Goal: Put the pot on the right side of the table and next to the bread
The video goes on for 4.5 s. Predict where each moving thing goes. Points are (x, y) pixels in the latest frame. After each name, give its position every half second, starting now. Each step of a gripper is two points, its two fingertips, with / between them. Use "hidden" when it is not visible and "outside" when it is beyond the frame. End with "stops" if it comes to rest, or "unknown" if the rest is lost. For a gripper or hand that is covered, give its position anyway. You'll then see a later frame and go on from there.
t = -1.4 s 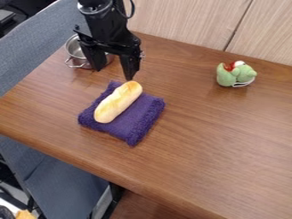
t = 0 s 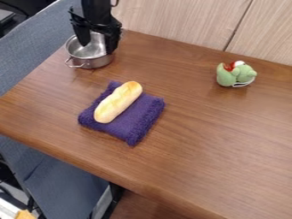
silver metal pot: (90, 50) (87, 50) (81, 51) (78, 45) (101, 19) (145, 68) (189, 127) (198, 138) stops
black robot gripper: (84, 45)/(110, 54) (91, 58)/(110, 64) (99, 62)/(104, 66) (97, 51)/(103, 55) (125, 28)/(129, 32) (168, 87)/(171, 92) (209, 154)/(211, 161) (212, 163)/(216, 173) (206, 159)/(217, 180) (204, 146)/(224, 181)

